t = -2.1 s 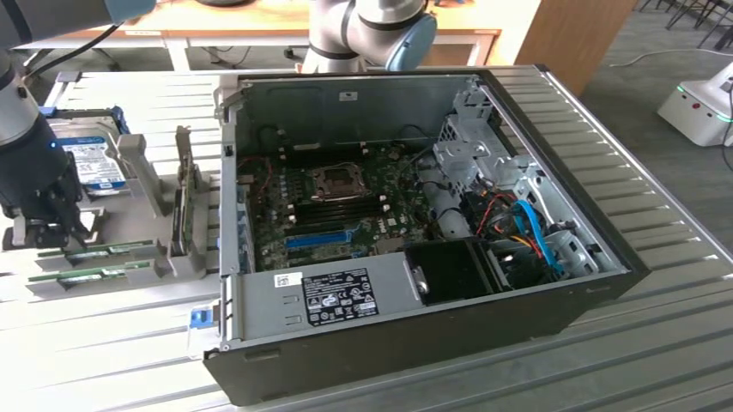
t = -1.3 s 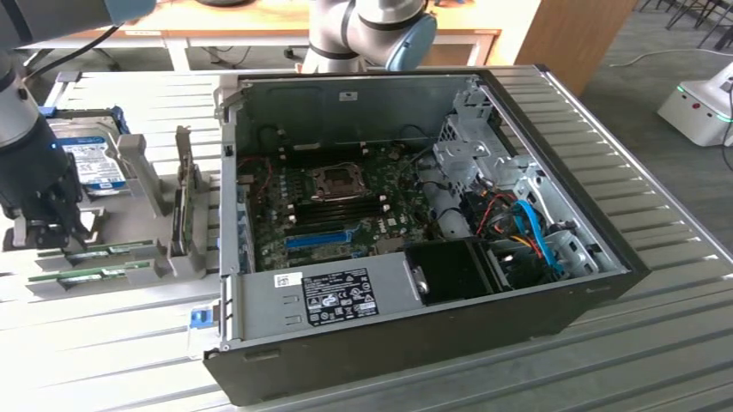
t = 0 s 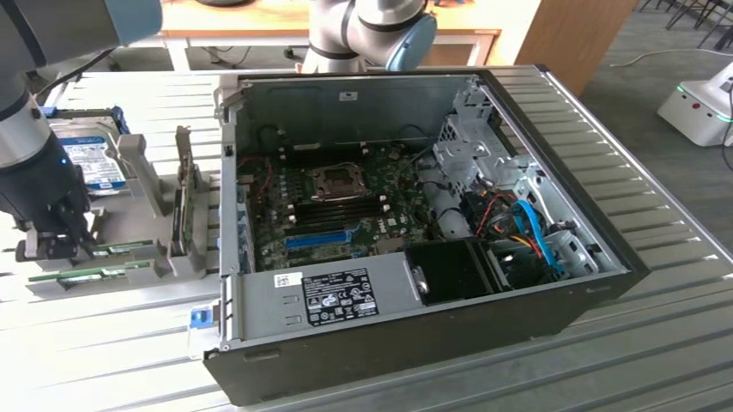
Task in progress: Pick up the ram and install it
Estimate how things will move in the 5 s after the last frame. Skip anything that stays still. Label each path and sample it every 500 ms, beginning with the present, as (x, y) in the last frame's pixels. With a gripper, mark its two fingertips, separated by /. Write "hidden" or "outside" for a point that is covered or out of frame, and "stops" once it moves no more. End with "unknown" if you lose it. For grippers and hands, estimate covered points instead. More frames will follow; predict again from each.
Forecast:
black robot gripper: (85, 260)/(93, 245) (85, 262)/(94, 247) (86, 264)/(94, 249) (86, 265)/(95, 251) (86, 265)/(95, 251) (87, 265)/(96, 251) (92, 265)/(100, 251) (95, 265)/(104, 251) stops

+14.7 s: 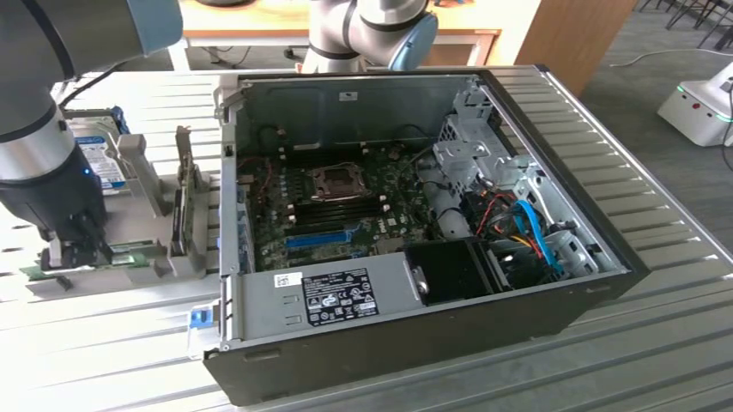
green RAM stick: (85, 267) (82, 262) (79, 257) (75, 252) (70, 248) (66, 243) (62, 238) (58, 233) (53, 228) (49, 223) (41, 214)
black robot gripper: (104, 263)/(107, 259) (101, 258)/(103, 254) (97, 253)/(100, 248) (93, 249)/(95, 244) (89, 244)/(91, 240) (85, 240)/(88, 235) (82, 235)/(84, 231) (78, 231)/(80, 226) (74, 226)/(76, 222) (69, 221)/(72, 216) (61, 210)/(63, 206)

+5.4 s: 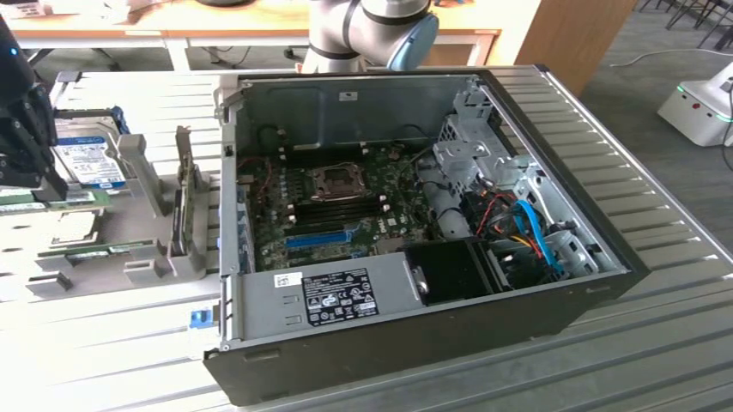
green RAM stick: (33, 203) (30, 198) (26, 193) (24, 189) (21, 184) (17, 181) (14, 178) (11, 174) (15, 174) (19, 173) (22, 173)
black robot gripper: (53, 199)/(55, 195) (49, 195)/(51, 190) (45, 191)/(48, 186) (42, 186)/(44, 182) (39, 182)/(41, 177) (36, 179)/(38, 174) (33, 175)/(35, 171) (30, 172)/(32, 167) (34, 171)/(36, 167) (38, 170)/(40, 166) (42, 170)/(45, 165)

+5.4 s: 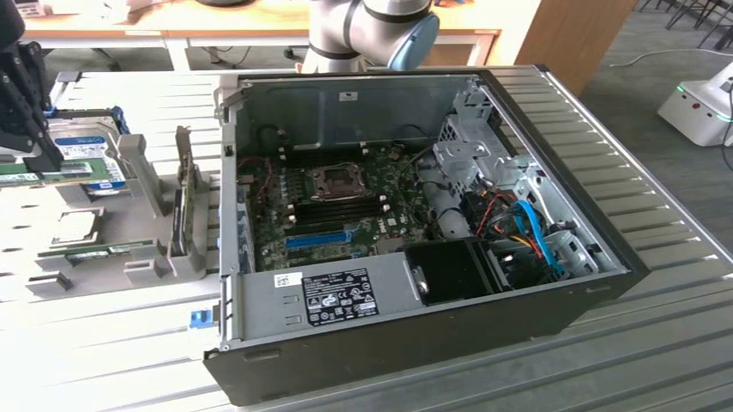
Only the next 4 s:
green RAM stick: (25, 173) (37, 172) (48, 172) (60, 171) (71, 171) (84, 169) (93, 168) (104, 168) (110, 167)
black robot gripper: (46, 169)/(48, 165) (58, 169)/(60, 164) (70, 168)/(73, 163) (82, 167)/(85, 162) (95, 166)/(97, 162) (108, 166)/(110, 161) (117, 165)/(119, 160) (128, 164)/(130, 160) (134, 164)/(136, 159)

